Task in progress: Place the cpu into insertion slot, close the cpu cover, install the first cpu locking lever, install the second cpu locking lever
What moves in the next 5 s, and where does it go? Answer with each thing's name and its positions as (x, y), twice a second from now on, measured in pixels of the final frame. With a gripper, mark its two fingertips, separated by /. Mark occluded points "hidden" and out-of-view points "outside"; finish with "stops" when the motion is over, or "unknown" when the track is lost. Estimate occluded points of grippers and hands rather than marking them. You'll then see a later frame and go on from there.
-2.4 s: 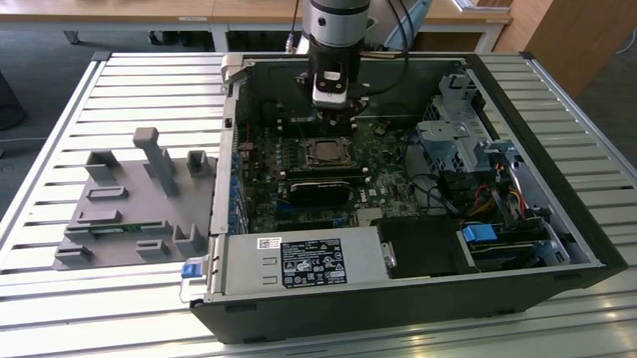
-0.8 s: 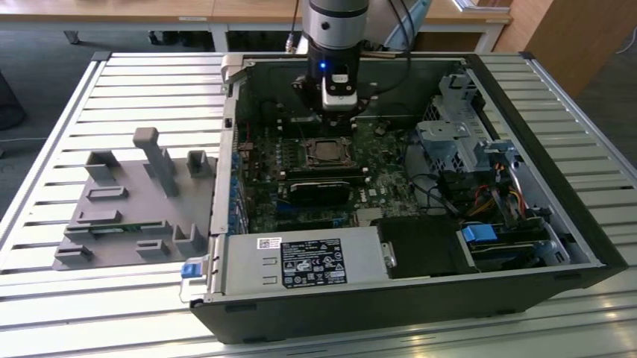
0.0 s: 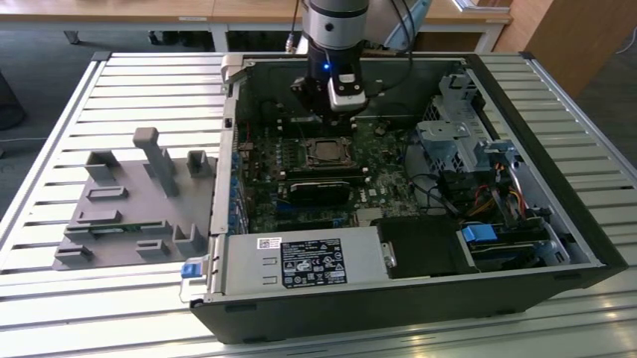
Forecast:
gripper: (330, 150)/(330, 150) (330, 150)/(330, 150) (330, 150)/(330, 150) (330, 150)/(330, 150) (330, 150)/(330, 150) (329, 147)/(328, 147) (321, 148)/(321, 148) (316, 149)/(315, 149) (314, 147)/(313, 147) (308, 147)/(308, 147) (303, 147)/(302, 147)

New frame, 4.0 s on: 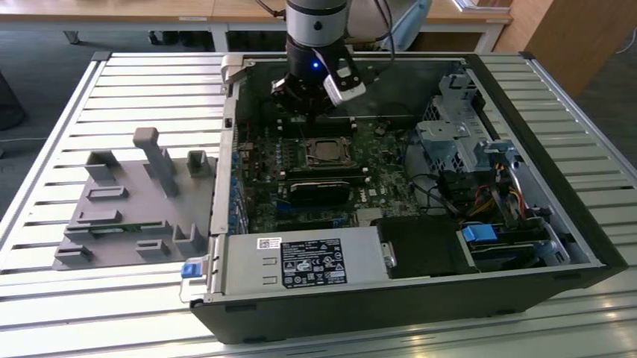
gripper: (314, 147)/(313, 147) (308, 147)/(308, 147) (303, 147)/(302, 147) (297, 148)/(297, 148) (295, 147)/(294, 147) (293, 145)/(293, 145) (292, 143)/(291, 143) (291, 140)/(291, 140) (292, 140)/(291, 140) (295, 140)/(295, 140) (299, 139)/(298, 139)

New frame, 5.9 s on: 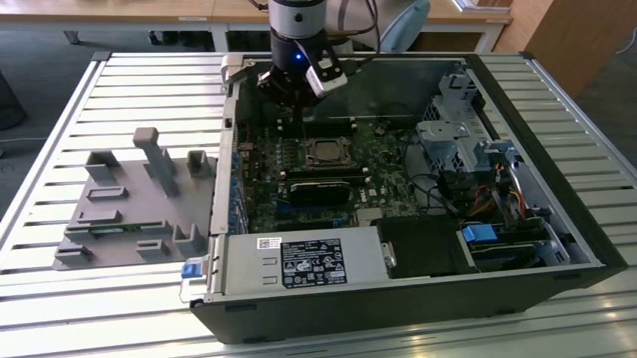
metal cpu locking lever: (304, 128) (308, 129) (313, 130) (317, 131) stops
gripper: (300, 139)/(300, 139) (302, 139)/(302, 139) (307, 139)/(307, 139) (312, 138)/(312, 139) (315, 137)/(315, 137) (315, 136)/(314, 136) (316, 136)/(316, 137) (318, 138)/(318, 138) stops

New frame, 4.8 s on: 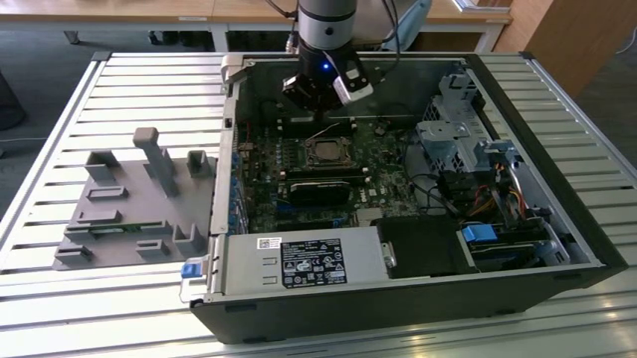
gripper: (321, 139)/(320, 139) (322, 140)/(322, 140) (324, 141)/(324, 141) (325, 141)/(324, 141) (326, 141)/(326, 141) (328, 142)/(327, 142) (329, 142)/(328, 142) (330, 142)/(329, 142) (331, 143)/(331, 143) stops

